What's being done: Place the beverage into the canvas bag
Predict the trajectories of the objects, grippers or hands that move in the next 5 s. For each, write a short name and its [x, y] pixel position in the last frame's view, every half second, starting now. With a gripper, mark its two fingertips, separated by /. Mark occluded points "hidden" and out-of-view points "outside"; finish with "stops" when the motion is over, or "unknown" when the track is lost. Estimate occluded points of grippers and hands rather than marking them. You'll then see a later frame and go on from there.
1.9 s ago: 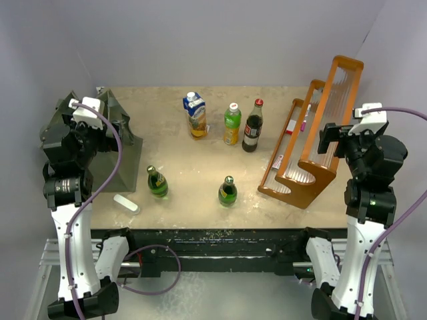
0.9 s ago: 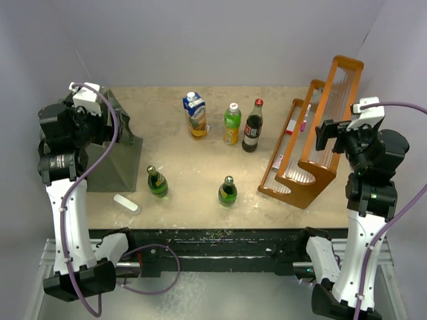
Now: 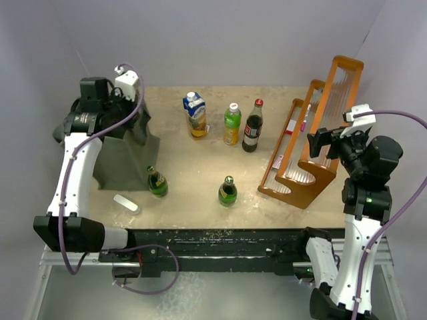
olive green canvas bag: [111, 139] [138, 130] stops
blue and orange juice carton: [195, 116] [195, 116] [195, 116] [195, 116] [195, 116] [196, 116] [196, 116] [197, 124] [196, 118] [184, 107] [148, 88]
robot's left gripper: [140, 116]/[140, 116] [159, 116]/[159, 117] [154, 95]/[172, 113] [184, 77]/[200, 96] [193, 84]/[208, 100] [191, 93]/[205, 108] [195, 101]/[204, 110] [195, 105]/[203, 114] [192, 99]/[201, 110] [174, 88]/[186, 101] [122, 64]/[140, 72]
robot's right gripper: [309, 133]/[339, 126] [307, 135]/[336, 127] [303, 135]/[330, 126] [298, 135]/[323, 125] [296, 138]/[321, 126] stops

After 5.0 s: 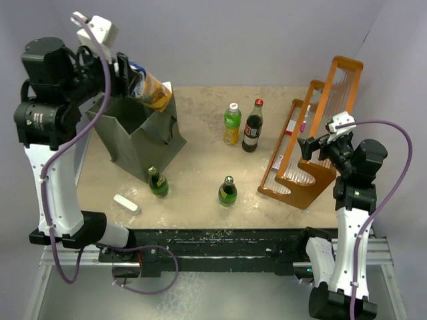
olive green canvas bag: [139, 129] [139, 129] [139, 129] [139, 129] [139, 129] [143, 123] [148, 123] [161, 124] [164, 124] stops
blue and orange juice carton: [148, 88] [122, 86] [122, 95] [124, 101] [131, 106] [135, 110] [141, 112] [156, 117] [160, 120] [162, 122] [163, 123]
robot's left gripper: [123, 64]/[140, 73] [92, 62]/[113, 68] [102, 70]/[120, 75] [111, 77]/[128, 82] [123, 84]/[137, 88] [128, 90]/[142, 93] [132, 92]/[145, 95] [152, 101]/[163, 105] [152, 103]/[163, 107] [156, 108]/[167, 112] [156, 110]/[167, 115]
robot's right gripper: [298, 139]/[323, 126] [298, 139]/[323, 126] [298, 139]/[323, 126] [298, 139]/[323, 126] [298, 139]/[324, 126] [298, 139]/[324, 126] [293, 137]/[316, 123] [244, 106]/[259, 87] [189, 92]/[202, 77] [182, 100]/[195, 89] [190, 101]/[191, 100]

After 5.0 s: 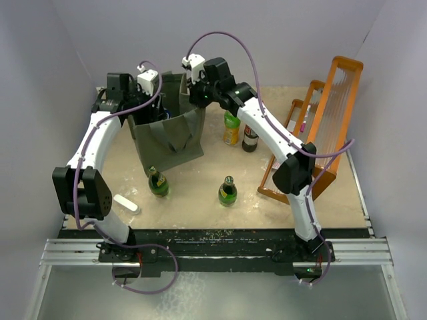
blue and orange juice carton: [163, 123] [171, 118] [174, 116] [164, 117] [162, 114] [167, 117] [169, 118] [171, 118] [173, 119] [174, 119] [177, 119]
robot's left gripper: [156, 110]/[167, 115] [165, 103]/[174, 109] [172, 99]/[180, 107] [158, 103]/[169, 111] [158, 99]/[168, 108] [160, 100]/[171, 107] [161, 103]/[172, 109] [160, 104]/[172, 106] [162, 105]/[173, 106] [168, 106]/[179, 108] [169, 82]/[183, 91]
robot's right gripper: [191, 101]/[191, 100] [194, 100]/[195, 100] [189, 104]/[190, 104] [178, 116]/[179, 116] [184, 111]/[185, 111] [184, 110]/[185, 110] [188, 109]/[188, 109] [186, 112]/[186, 112] [189, 113]/[196, 108] [188, 115]/[196, 108] [191, 111]/[199, 104]

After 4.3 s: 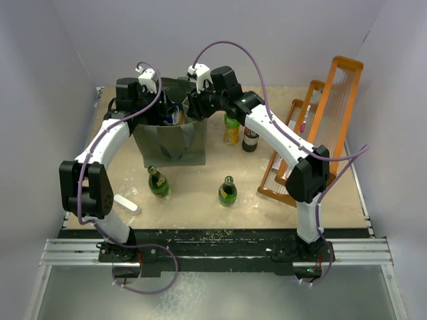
cola bottle with red cap: [253, 128] [253, 128] [253, 128] [253, 128] [253, 128] [253, 128] [253, 128] [260, 129] [253, 117] [231, 104] [218, 98]
robot's left gripper: [166, 106]/[177, 107] [170, 89]/[183, 95] [164, 80]/[180, 92] [153, 73]/[172, 91] [141, 88]/[163, 106] [140, 96]/[162, 112] [139, 96]/[161, 113] [127, 97]/[152, 111] [127, 102]/[151, 115] [128, 105]/[150, 116] [128, 105]/[150, 116]
robot's right gripper: [188, 114]/[195, 108] [190, 111]/[199, 104] [194, 115]/[203, 107] [199, 110]/[211, 97] [249, 102]/[266, 91] [250, 111]/[266, 102] [252, 109]/[261, 105] [256, 110]/[262, 107] [258, 92]/[264, 88] [230, 81]/[236, 75] [208, 69]/[215, 62]

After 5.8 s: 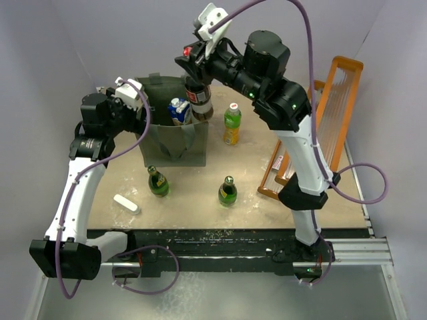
cola bottle with red cap: [198, 91] [188, 93] [181, 100] [174, 108] [174, 118] [183, 124] [188, 128] [189, 129] [191, 129] [194, 128] [197, 126]
robot's left gripper: [128, 106]/[149, 117] [129, 108]/[149, 118] [129, 109]/[149, 119] [129, 109]/[149, 120] [129, 112]/[147, 120] [130, 112]/[147, 119] [133, 114]/[148, 121] [136, 117]/[144, 120] [141, 119]/[141, 119] [142, 120]/[142, 120] [145, 122]/[145, 122]
robot's right gripper: [177, 55]/[184, 47] [163, 57]/[169, 49] [155, 60]/[161, 52] [150, 74]/[156, 67] [160, 105]/[164, 99] [174, 111]/[178, 105] [181, 118]/[185, 112] [183, 119]/[187, 113] [188, 119]/[193, 113] [194, 115]/[198, 110] [195, 116]/[199, 111]

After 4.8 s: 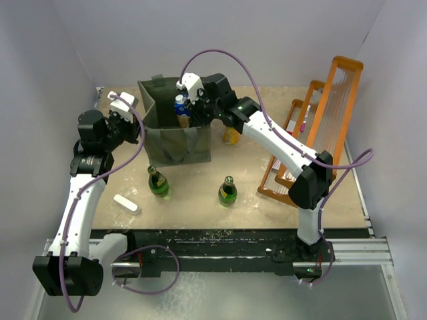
green and yellow plastic bottle: [232, 125] [232, 125] [232, 125] [232, 125] [232, 125] [232, 125] [232, 125] [232, 125] [232, 125] [240, 104] [231, 88]
robot's left gripper: [143, 121]/[143, 121] [146, 122]/[146, 122] [146, 122]/[146, 122] [146, 121]/[146, 121] [143, 109]/[153, 115] [136, 102]/[156, 114] [137, 106]/[156, 119] [137, 107]/[157, 120] [136, 108]/[156, 120] [136, 109]/[155, 117] [142, 107]/[159, 114]
robot's right gripper: [194, 116]/[199, 110] [195, 116]/[200, 111] [193, 99]/[204, 86] [195, 105]/[208, 90] [225, 109]/[240, 95] [232, 117]/[245, 107] [227, 111]/[237, 103] [228, 112]/[235, 107] [230, 112]/[235, 108] [241, 87]/[248, 82] [229, 66]/[237, 60]

